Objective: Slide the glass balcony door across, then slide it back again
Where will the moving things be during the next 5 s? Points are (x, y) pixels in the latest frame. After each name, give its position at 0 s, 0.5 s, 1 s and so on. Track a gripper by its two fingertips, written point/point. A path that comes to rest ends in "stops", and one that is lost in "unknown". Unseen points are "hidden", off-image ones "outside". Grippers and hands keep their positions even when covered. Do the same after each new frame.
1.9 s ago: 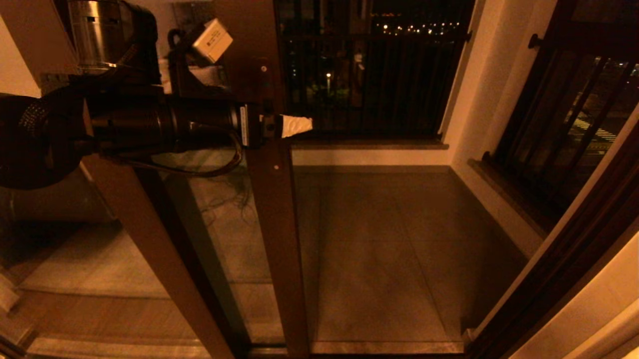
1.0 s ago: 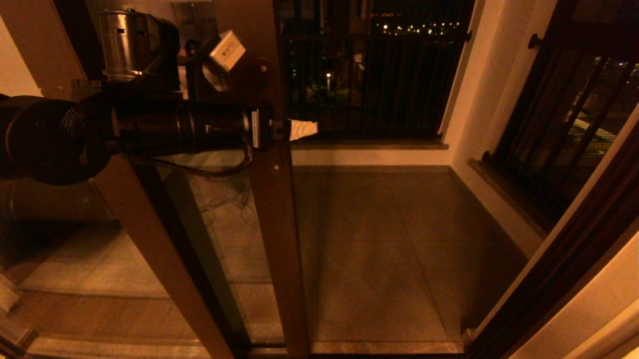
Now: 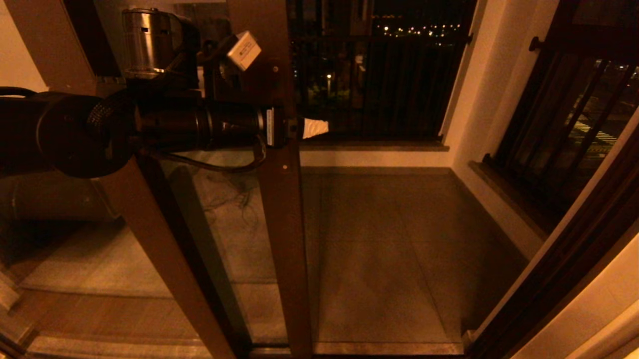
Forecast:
brown-framed sliding glass door: (174, 170) (186, 170) (197, 170) stops
left gripper: (327, 123)/(327, 130) (354, 120)/(354, 127) (376, 129)/(376, 136) (360, 128)/(360, 135) (231, 113)/(233, 123) outside outside outside outside outside outside

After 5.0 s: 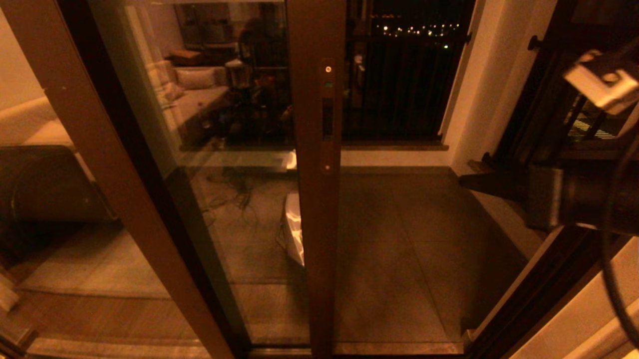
right gripper: (459, 177)/(460, 184) (402, 158)/(402, 165) (344, 139)/(344, 146) (333, 131)/(333, 137) (337, 121)/(337, 127) (336, 116)/(336, 122) (326, 121)/(326, 127) stops

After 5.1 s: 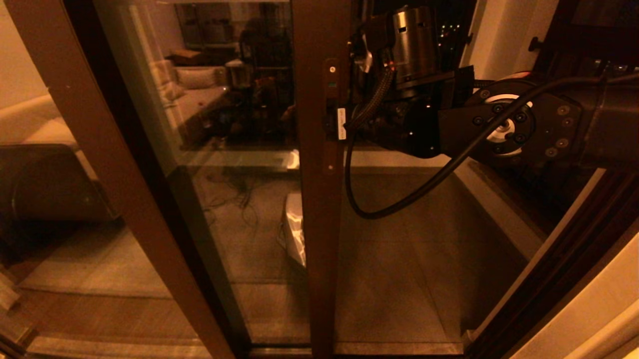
brown-framed sliding glass door: (202, 170) (205, 170) (209, 170) (212, 170) (212, 170) (214, 170) (220, 170) (229, 170) (239, 170) stops
right gripper: (329, 121)/(329, 127) (338, 121)/(338, 127) (347, 121)/(347, 127) (355, 121)/(355, 127) (356, 121)/(356, 127) (359, 122)/(359, 128) (370, 121)/(370, 127) (389, 120)/(389, 126) (410, 120)/(410, 126) stops

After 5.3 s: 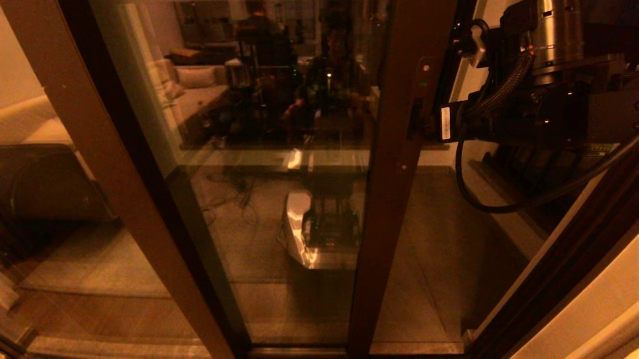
brown-framed sliding glass door: (243, 170) (247, 170) (255, 170) (263, 170) (268, 170) (278, 170) (284, 170) (286, 170) (287, 170) (290, 170) (295, 170)
right gripper: (416, 121)/(416, 127) (426, 119)/(426, 125) (441, 118)/(441, 124) (457, 118)/(457, 124) (468, 118)/(468, 124) (489, 118)/(489, 124) (502, 119)/(502, 125) (504, 121)/(504, 127) (506, 123)/(506, 129) (512, 123)/(512, 129) (521, 123)/(521, 129)

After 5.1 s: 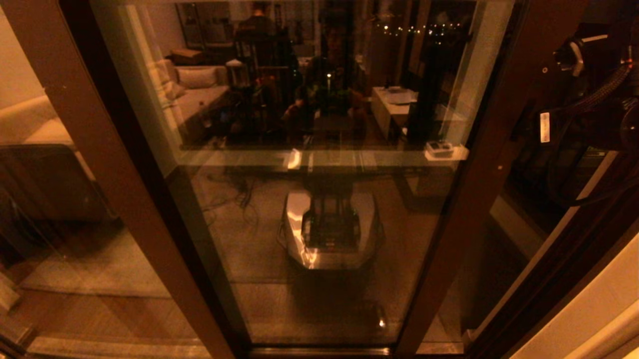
brown-framed sliding glass door: (296, 170) (306, 170) (313, 170) (321, 170) stops
right gripper: (522, 123)/(522, 129) (542, 123)/(542, 129) (556, 124)/(556, 130) (571, 124)/(571, 130) (586, 134)/(585, 140) (585, 128)/(584, 134) (575, 131)/(574, 137) (574, 130)/(573, 136) (569, 130)/(568, 136) (572, 130)/(571, 136) (578, 130)/(577, 136)

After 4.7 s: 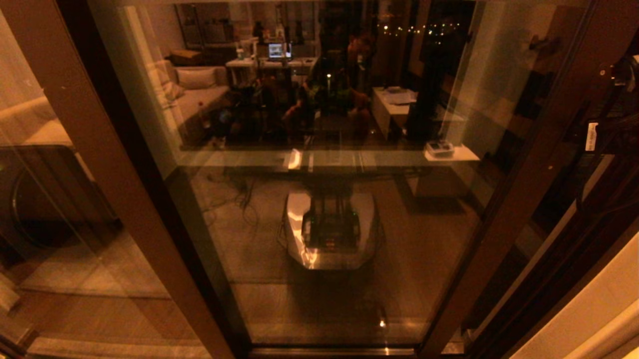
brown-framed sliding glass door: (323, 170) (323, 170) (323, 170) (323, 170) (326, 171) (336, 171) (348, 170) (361, 170) stops
right gripper: (575, 130)/(574, 136) (582, 130)/(581, 136) (579, 127)/(578, 133) (573, 124)/(572, 130) (579, 124)/(578, 130) outside outside outside outside outside (617, 126)/(616, 132)

